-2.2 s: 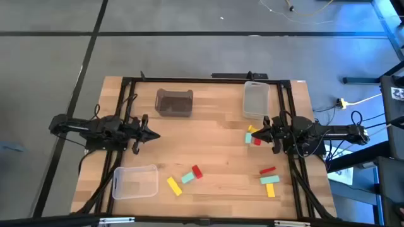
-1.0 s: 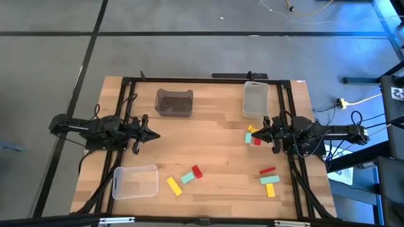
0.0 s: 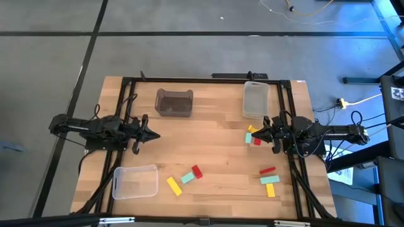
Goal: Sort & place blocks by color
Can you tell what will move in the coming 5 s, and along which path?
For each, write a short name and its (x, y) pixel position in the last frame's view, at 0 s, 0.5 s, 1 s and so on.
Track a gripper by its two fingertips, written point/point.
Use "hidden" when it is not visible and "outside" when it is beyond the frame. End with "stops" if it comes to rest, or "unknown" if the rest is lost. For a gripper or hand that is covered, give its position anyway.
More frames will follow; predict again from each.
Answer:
robot's right gripper: (252, 136)/(252, 135) (252, 136)/(252, 135) (252, 136)/(252, 135) (252, 136)/(252, 135) (252, 136)/(252, 135) (252, 136)/(252, 135) (252, 136)/(252, 135) (252, 136)/(252, 135) (254, 127)/(254, 127) (280, 97)/(279, 96) (251, 108)/(253, 106)

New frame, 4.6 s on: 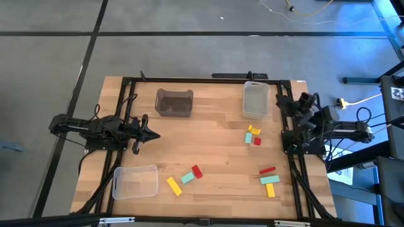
small teal block: (248, 137) (248, 137) (248, 137) (248, 137) (248, 138) (248, 138) (248, 139) (237, 129) (230, 123) (230, 123) (225, 122)
robot's left gripper: (160, 137)/(160, 137) (160, 137)/(160, 137) (160, 137)/(160, 137) (160, 137)/(160, 137) (160, 137)/(160, 137) (160, 137)/(160, 137) (160, 137)/(160, 137) (160, 137)/(160, 137) (151, 121)/(151, 121) (168, 108)/(167, 111) (201, 107)/(200, 116)
robot's right gripper: (276, 96)/(274, 95) (249, 115)/(253, 114) (247, 131)/(256, 129) (243, 134)/(253, 132) (244, 137)/(253, 136) (242, 136)/(251, 136) (243, 138)/(248, 137) (231, 124)/(232, 122) (230, 122)/(229, 119) (230, 123)/(229, 119) (226, 122)/(225, 118)

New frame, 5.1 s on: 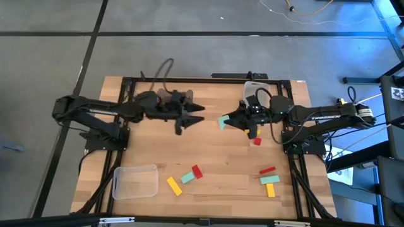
small teal block: (223, 122) (215, 119) (213, 118) (212, 117) (203, 112) (187, 105) (179, 97) hidden hidden hidden (173, 103)
robot's left gripper: (205, 109)/(205, 118) (214, 116)/(214, 124) (213, 117)/(214, 124) (213, 117)/(214, 121) (202, 108)/(202, 112) (185, 104)/(186, 108) (182, 101)/(182, 105) (170, 84)/(174, 86) (175, 102)/(180, 103) (172, 100)/(177, 101) (175, 94)/(183, 97)
robot's right gripper: (223, 120)/(222, 117) (214, 119)/(214, 116) (213, 118)/(213, 114) (213, 119)/(213, 115) (225, 114)/(225, 104) (246, 108)/(245, 98) (247, 106)/(246, 96) (244, 106)/(244, 96) (237, 108)/(239, 99) stops

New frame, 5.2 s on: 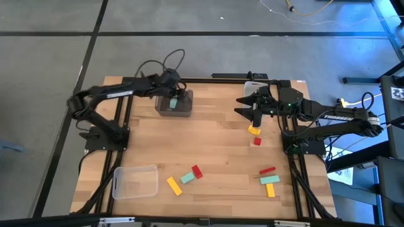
long teal block: (270, 180) (270, 180) (270, 180) (270, 180) (270, 180) (270, 180) (269, 180) (269, 180) hidden (249, 158) (224, 133)
robot's left gripper: (178, 91)/(185, 95) (191, 100)/(194, 107) (186, 108)/(186, 116) (186, 106)/(186, 115) (185, 104)/(186, 112) (185, 104)/(186, 112) (185, 104)/(186, 112) (185, 104)/(186, 112) (185, 103)/(186, 111) (186, 103)/(187, 111) (200, 113)/(204, 115)
robot's right gripper: (234, 109)/(236, 100) (234, 109)/(236, 100) (235, 108)/(236, 99) (238, 134)/(237, 128) (275, 181)/(278, 170) (277, 188)/(276, 173) (274, 189)/(274, 175) (275, 186)/(274, 175) (279, 181)/(278, 175) (253, 165)/(253, 160) (226, 137)/(226, 132)

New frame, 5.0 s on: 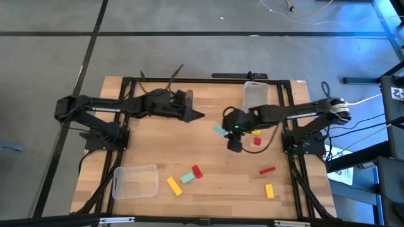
long teal block: (222, 131) (214, 131) (212, 127) (211, 127) (209, 119) (192, 96) (192, 96) (183, 98) hidden hidden hidden
robot's left gripper: (201, 114)/(205, 115) (205, 126)/(210, 126) (205, 126)/(211, 126) (208, 125)/(210, 125) (206, 119)/(207, 119) (190, 97)/(191, 98) (187, 102)/(187, 103) (176, 92)/(177, 93) (178, 105)/(179, 106) (177, 97)/(181, 100) (187, 110)/(190, 115)
robot's right gripper: (225, 136)/(226, 131) (217, 134)/(217, 129) (216, 131)/(217, 126) (214, 131)/(215, 126) (221, 133)/(222, 123) (238, 138)/(241, 127) (236, 126)/(234, 119) stops

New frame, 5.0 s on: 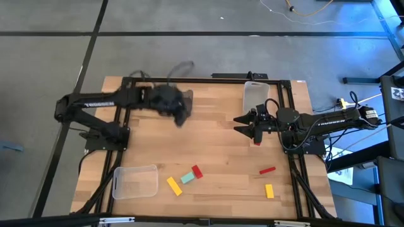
thick teal rectangular block: (187, 178) (187, 178) (187, 178) hidden hidden hidden hidden hidden (193, 130) (188, 120) (183, 109)
robot's left gripper: (187, 110)/(190, 115) (184, 156)/(187, 161) (188, 172)/(189, 182) (184, 167)/(189, 177) (186, 168)/(191, 179) (185, 171)/(190, 181) (184, 175)/(188, 184) (185, 161)/(186, 166) (199, 116)/(201, 121) (212, 114)/(213, 117) (203, 116)/(204, 119)
robot's right gripper: (234, 128)/(234, 120) (236, 135)/(233, 127) (239, 138)/(235, 132) (237, 138)/(234, 131) (237, 139)/(234, 132) (237, 139)/(234, 132) (236, 139)/(234, 133) (236, 140)/(234, 133) (236, 140)/(234, 131) (236, 140)/(234, 129) (235, 133)/(234, 122)

